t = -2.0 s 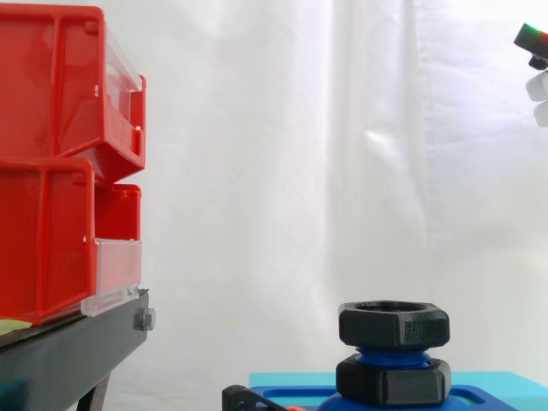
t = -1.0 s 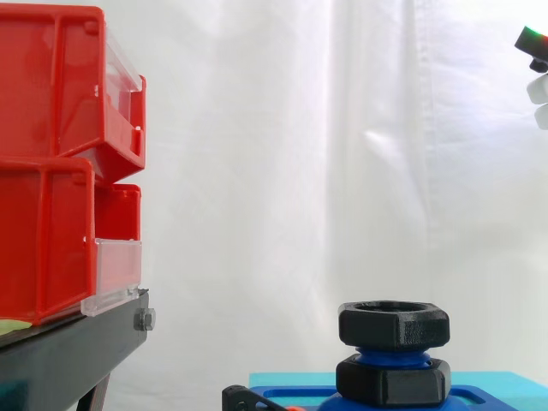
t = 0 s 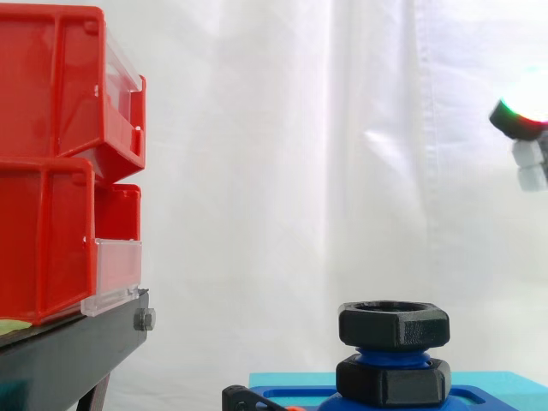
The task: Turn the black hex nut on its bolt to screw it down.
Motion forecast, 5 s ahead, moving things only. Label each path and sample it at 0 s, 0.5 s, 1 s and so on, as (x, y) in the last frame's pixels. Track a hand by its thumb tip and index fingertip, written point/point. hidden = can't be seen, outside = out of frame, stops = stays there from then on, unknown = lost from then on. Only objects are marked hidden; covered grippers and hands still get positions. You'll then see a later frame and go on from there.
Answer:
five-fingered robot hand: (546, 0)/(515, 125) (546, 56)/(426, 188) (500, 76)/(374, 207) (457, 99)/(328, 228) (429, 132)/(305, 257) (403, 170)/(288, 289) (385, 230)/(295, 334) (375, 249)/(300, 341) (378, 263)/(304, 354) (372, 246)/(324, 378) (374, 238)/(333, 366)

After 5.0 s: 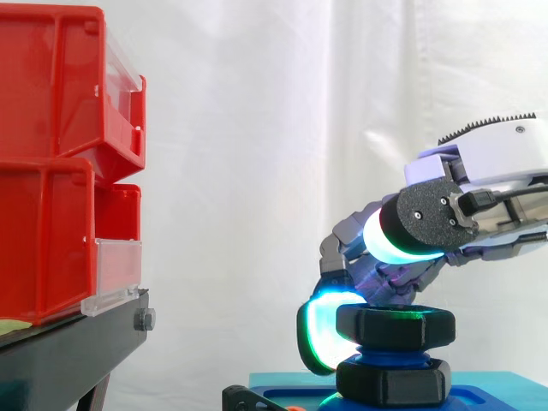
five-fingered robot hand: (374, 238)/(333, 366) (353, 227)/(306, 357) (331, 217)/(279, 348) (319, 196)/(269, 339) (317, 180)/(276, 340) (332, 208)/(300, 367) (339, 220)/(306, 367) (344, 206)/(304, 342) (329, 141)/(281, 272) (316, 144)/(262, 290) (317, 168)/(268, 335)

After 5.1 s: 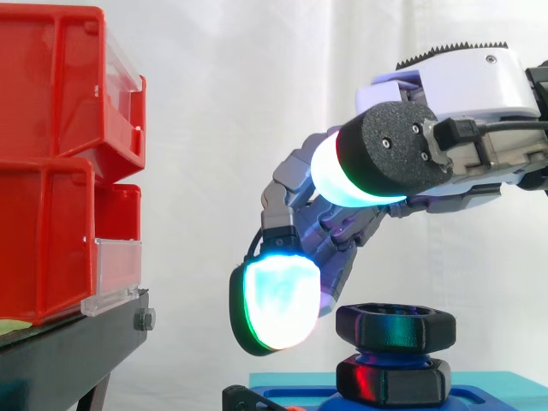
five-fingered robot hand: (322, 174)/(277, 344) (338, 211)/(301, 366) (357, 218)/(323, 360) (360, 158)/(325, 297) (339, 119)/(304, 270) (332, 137)/(296, 309) (333, 144)/(286, 320) (334, 157)/(278, 330) (336, 170)/(270, 340) (345, 176)/(276, 348) (359, 176)/(290, 354)

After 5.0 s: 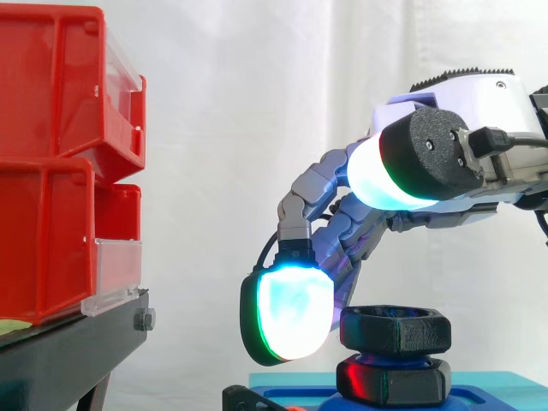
five-fingered robot hand: (359, 176)/(290, 354) (367, 190)/(300, 356) (375, 204)/(309, 357) (370, 182)/(304, 325) (362, 152)/(295, 284) (325, 98)/(232, 244) (352, 178)/(255, 333) (357, 185)/(259, 345) (359, 191)/(265, 351) (364, 215)/(285, 370) (367, 223)/(293, 375)

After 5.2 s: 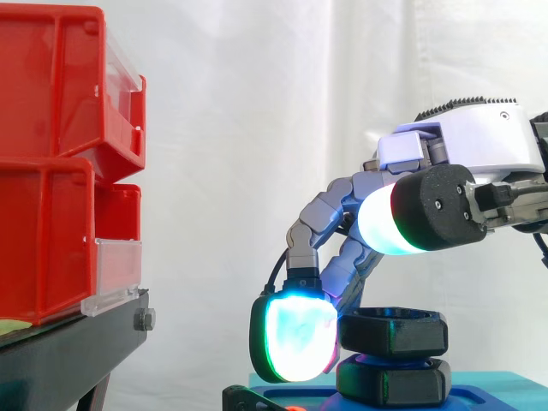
five-fingered robot hand: (368, 223)/(295, 376) (367, 219)/(287, 366) (371, 205)/(277, 362) (377, 200)/(281, 372) (385, 222)/(289, 385) (394, 244)/(296, 399) (389, 199)/(292, 360) (385, 182)/(284, 341) (384, 164)/(277, 327) (391, 159)/(277, 337) (402, 200)/(293, 355)

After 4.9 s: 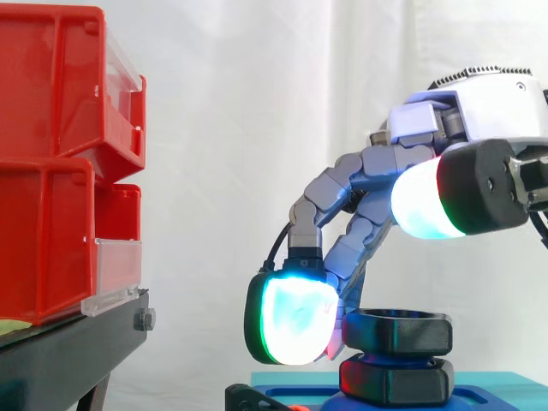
five-fingered robot hand: (402, 201)/(292, 359) (403, 195)/(297, 340) (404, 188)/(302, 321) (397, 129)/(273, 281) (409, 156)/(276, 318) (419, 173)/(283, 339) (429, 185)/(289, 342) (441, 198)/(296, 342) (447, 206)/(303, 338) (448, 212)/(315, 333) (449, 217)/(324, 331)

